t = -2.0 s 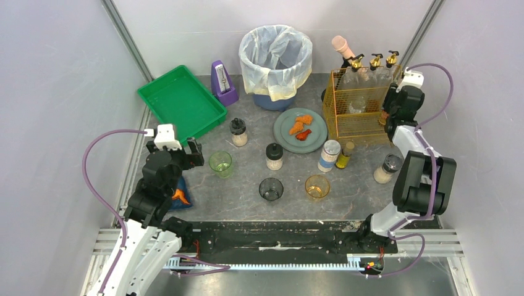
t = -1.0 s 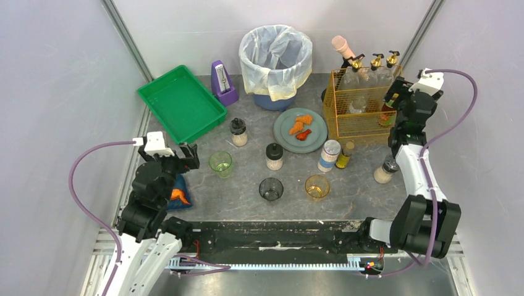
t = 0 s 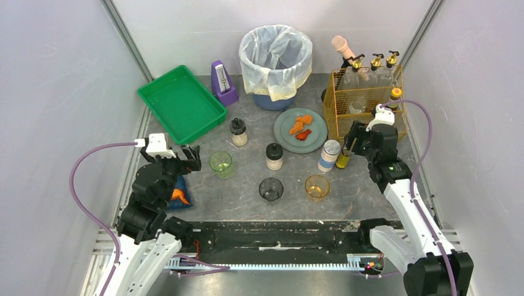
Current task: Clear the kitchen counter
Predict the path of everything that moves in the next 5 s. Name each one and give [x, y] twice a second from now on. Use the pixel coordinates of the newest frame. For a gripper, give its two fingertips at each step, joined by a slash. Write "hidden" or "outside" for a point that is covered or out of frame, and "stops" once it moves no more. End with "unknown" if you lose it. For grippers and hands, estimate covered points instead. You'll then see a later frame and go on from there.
small yellow bottle: [345, 155] [345, 155] [350, 148] [362, 107] [369, 101] [370, 112] [371, 112] hidden hidden hidden [372, 111]
robot's right gripper: [346, 137]/[363, 140] [347, 149]/[358, 151] [352, 145]/[360, 147] [368, 96]/[376, 98] [374, 89]/[382, 91] [371, 102]/[379, 104] [368, 102]/[382, 106] [352, 97]/[377, 102] [325, 135]/[349, 134] [321, 151]/[339, 148] [322, 153]/[336, 150]

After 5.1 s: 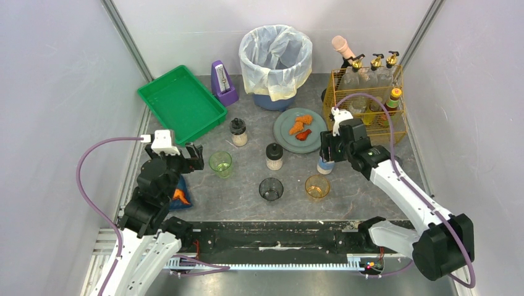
white canister with blue label: [327, 158] [341, 124] [353, 98] [356, 99] [353, 110] stops
robot's right gripper: [321, 152]/[336, 150] [328, 112]/[345, 109] [352, 92]/[371, 92] [353, 90]/[370, 91] [348, 104]/[364, 106] [346, 107]/[367, 110] [326, 110]/[351, 108] [287, 147]/[307, 136] [270, 161]/[287, 147] [268, 159]/[281, 147] [273, 159]/[284, 149]

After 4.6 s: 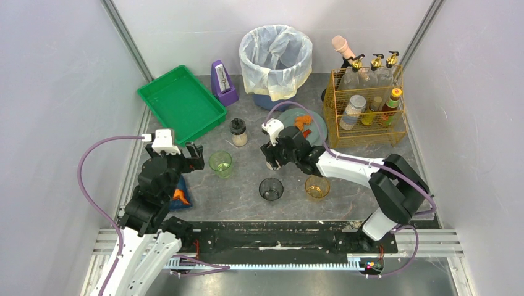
spice jar with black lid: [273, 156] [283, 149] [330, 131] [378, 120] [390, 122] [390, 125] stops
robot's left gripper: [176, 147]/[201, 145] [175, 147]/[200, 145] [175, 147]/[200, 146] [176, 147]/[201, 147] [177, 147]/[202, 147] [178, 147]/[202, 147] [177, 147]/[201, 147] [182, 148]/[207, 151] [187, 149]/[211, 153] stops
robot's right gripper: [268, 158]/[280, 148] [275, 156]/[287, 146] [326, 123]/[344, 119] [383, 113]/[401, 120] [393, 113]/[408, 122] [388, 121]/[403, 128] [384, 119]/[406, 129] [397, 121]/[420, 138] [386, 154]/[409, 171] [383, 160]/[398, 171] [384, 157]/[400, 165]

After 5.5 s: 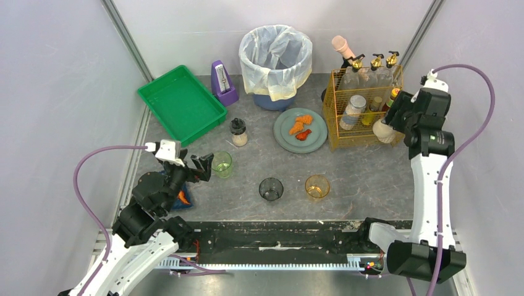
spice jar with grey lid: [390, 123] [379, 120] [378, 120] [374, 127] [371, 128] [371, 128] [371, 128] [371, 128] [371, 128] [371, 128] hidden
spice jar with black knobbed lid: [238, 132] [238, 132] [238, 132] [238, 132] [238, 132] [238, 132] [238, 132] [238, 132] [239, 132] [245, 137] [278, 133]
robot's right gripper: [388, 115]/[406, 122] [375, 113]/[391, 119] [376, 110]/[392, 116] [371, 121]/[385, 126] [361, 122]/[384, 129] [333, 113]/[358, 114] [281, 129]/[300, 117] [242, 141]/[256, 124] [230, 133]/[242, 117] [236, 135]/[245, 124] [257, 127]/[268, 116]

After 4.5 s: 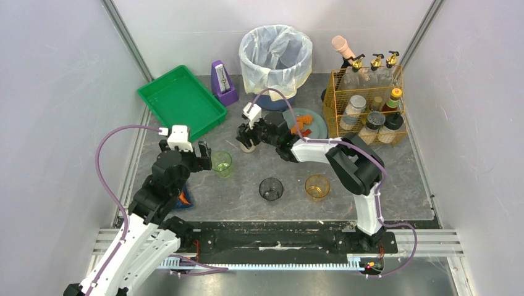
spice jar with black knobbed lid: [246, 138] [280, 133] [314, 128] [348, 123] [352, 123] [350, 127] [350, 131] [349, 135] stops
robot's left gripper: [185, 148]/[209, 148] [185, 148]/[208, 148] [183, 148]/[207, 148] [183, 147]/[207, 148] [182, 147]/[206, 147] [181, 147]/[204, 147] [180, 147]/[204, 146] [179, 147]/[204, 146] [178, 147]/[202, 146] [181, 146]/[205, 146] [201, 136]/[223, 133]
robot's right gripper: [238, 136]/[247, 125] [260, 126]/[272, 115] [321, 112]/[338, 109] [346, 110]/[363, 112] [352, 109]/[369, 112] [349, 113]/[366, 115] [347, 115]/[364, 117] [344, 124]/[360, 126] [341, 116]/[366, 119] [309, 132]/[330, 131] [290, 147]/[310, 140]

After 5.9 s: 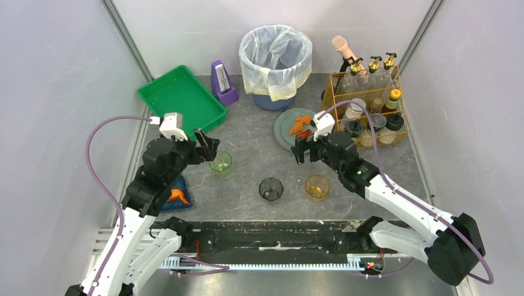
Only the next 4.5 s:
grey-green plate with food: [300, 130] [300, 130] [300, 130] [300, 130] [300, 130] [300, 130] [297, 137] [296, 141] stops
robot's left gripper: [197, 142]/[218, 140] [198, 145]/[219, 142] [204, 148]/[223, 144] [210, 145]/[228, 138] [214, 139]/[230, 128] [225, 129]/[240, 118] [241, 132]/[254, 120] [255, 138]/[267, 126] [265, 145]/[276, 134] [275, 139]/[280, 133]
robot's right gripper: [292, 147]/[313, 137] [282, 149]/[299, 136] [287, 150]/[295, 139] [290, 158]/[296, 146] [296, 154]/[299, 145] [296, 148]/[297, 146] [293, 157]/[294, 154] stops

